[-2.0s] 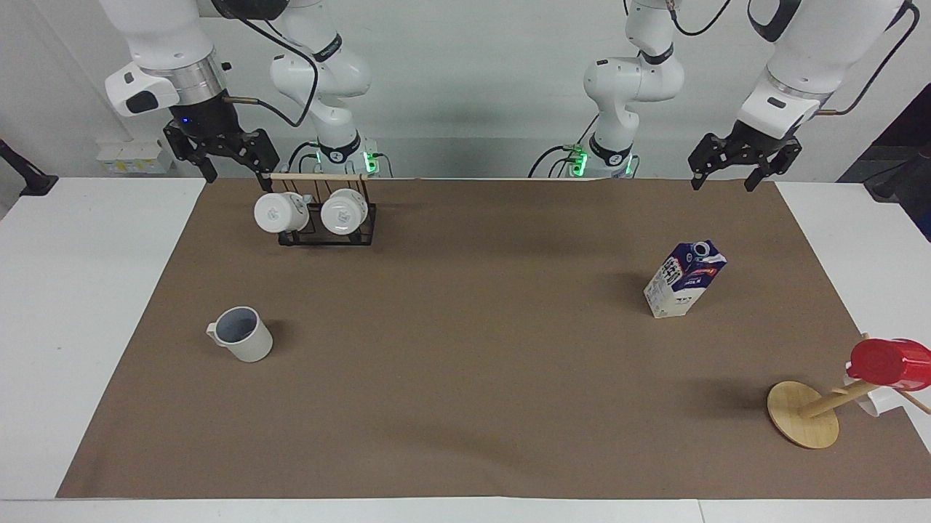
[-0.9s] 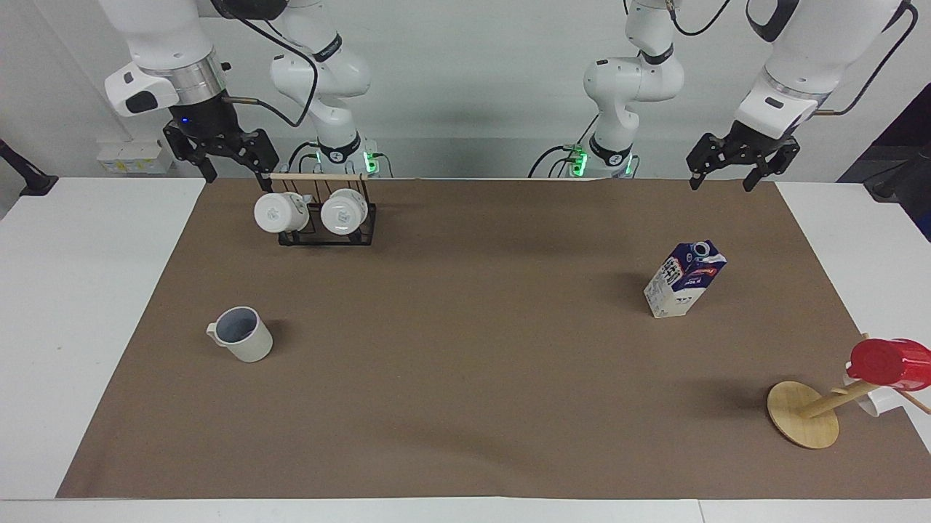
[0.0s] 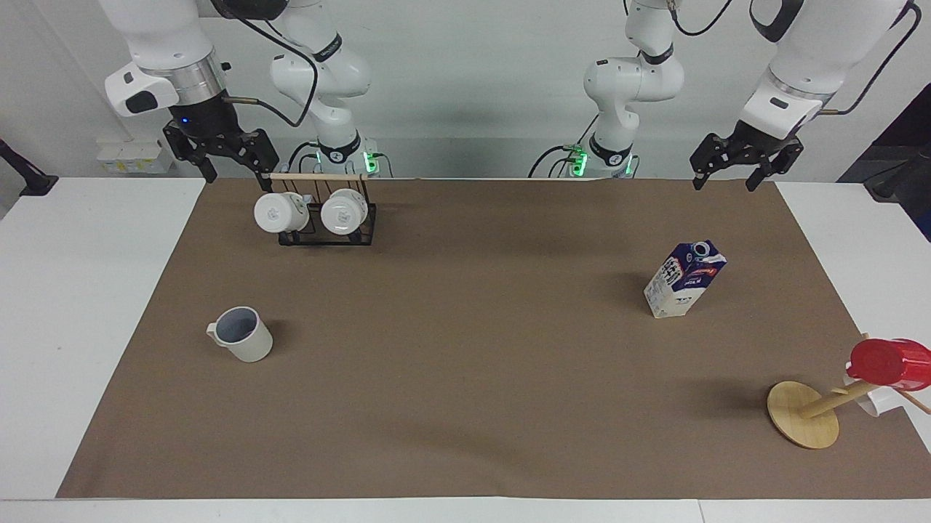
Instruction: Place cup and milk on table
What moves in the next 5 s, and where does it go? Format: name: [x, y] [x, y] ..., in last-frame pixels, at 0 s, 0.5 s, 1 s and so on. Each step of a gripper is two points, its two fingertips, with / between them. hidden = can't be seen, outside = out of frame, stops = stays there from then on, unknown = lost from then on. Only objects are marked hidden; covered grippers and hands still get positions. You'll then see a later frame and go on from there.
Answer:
robot's left gripper: [700, 186]/[750, 186] [700, 186]/[750, 186] [703, 187]/[752, 186] [697, 192]/[745, 192] [691, 205]/[737, 205] [690, 205]/[737, 205] [691, 205]/[738, 204] [700, 196]/[748, 195] stops
robot's right gripper: [213, 179]/[264, 187] [213, 179]/[264, 187] [213, 179]/[264, 187] [213, 179]/[264, 187] [213, 179]/[264, 187] [210, 182]/[261, 189] [203, 202]/[253, 210] [205, 267]/[254, 273] [224, 319]/[271, 323] [236, 330]/[278, 334] [238, 334]/[275, 337]

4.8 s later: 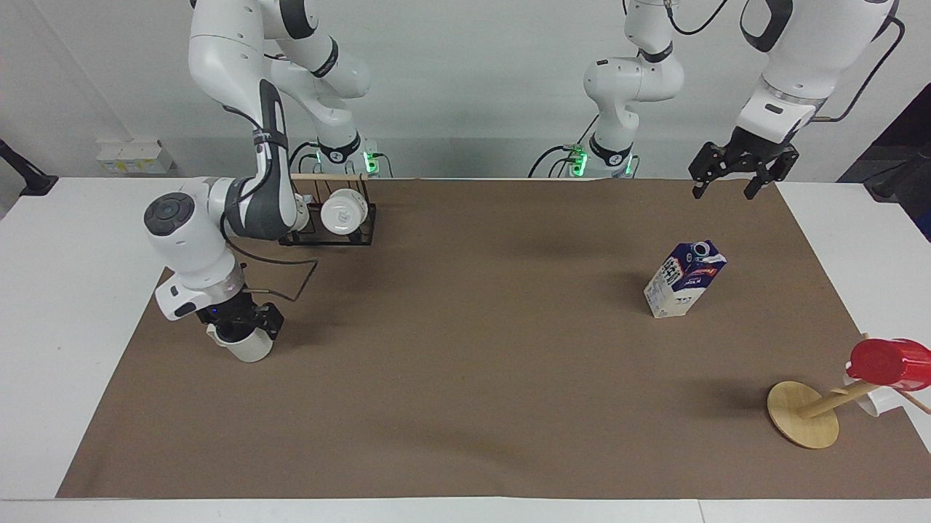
white mug with dark interior: [242, 334] [242, 336] [242, 337] [261, 327] [312, 304] [391, 286] [444, 286] [479, 290] [479, 296] stops
robot's left gripper: [700, 195]/[748, 195] [700, 195]/[748, 195] [700, 195]/[748, 195] [700, 195]/[748, 195] [700, 195]/[748, 195] [700, 195]/[748, 195] [702, 194]/[750, 194] [702, 193]/[751, 193] [699, 196]/[747, 196] [686, 228]/[731, 227] [680, 250]/[723, 249]
robot's right gripper: [231, 332]/[272, 336] [253, 337]/[271, 339] [260, 338]/[262, 339] [276, 327]/[279, 327] [337, 297]/[340, 297] [412, 282]/[415, 282] [485, 276]/[487, 276] [500, 292]/[502, 293] [499, 300]/[501, 300] [495, 303]/[497, 304] [488, 301]/[507, 304]

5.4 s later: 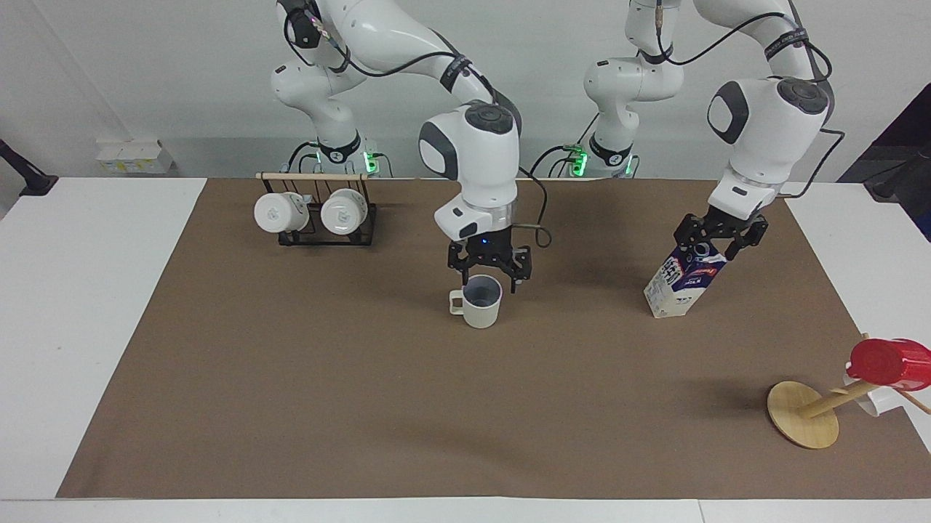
blue and white milk carton: [684, 279] [685, 279] [687, 282] [643, 286] [588, 281] [558, 286] stops
robot's left gripper: [686, 258]/[730, 257] [690, 264]/[718, 263] [694, 265]/[713, 265] [648, 269]/[667, 268] [586, 258]/[605, 258] [555, 274]/[573, 274] [548, 276]/[581, 274] [570, 247]/[616, 244] [656, 230]/[705, 229] [689, 211]/[737, 210] [695, 207]/[743, 205]
robot's right gripper: [467, 284]/[511, 291] [393, 257]/[439, 269] [259, 225]/[308, 235] [202, 181]/[253, 190] [201, 167]/[253, 175] stops

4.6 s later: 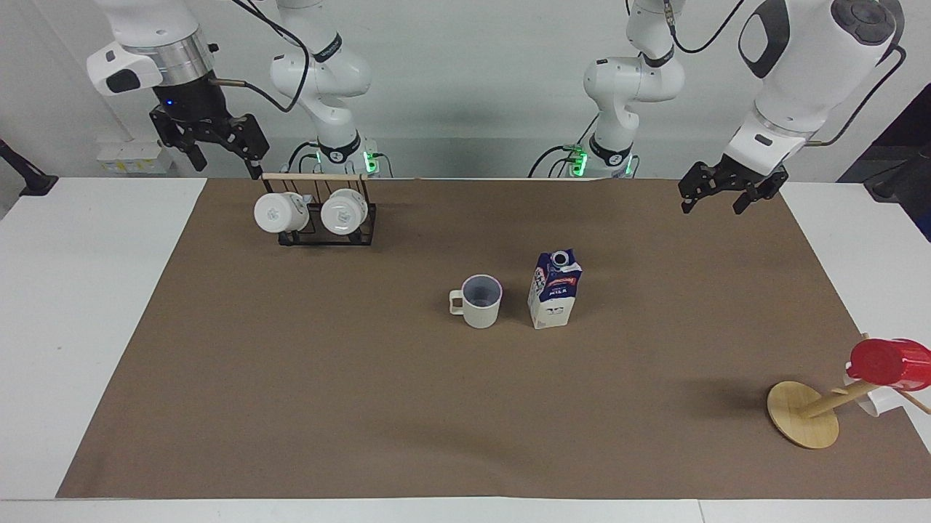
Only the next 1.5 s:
robot's left gripper: [689, 210]/[737, 210] [697, 207]/[745, 205] [701, 197]/[750, 195] [701, 195]/[749, 193]

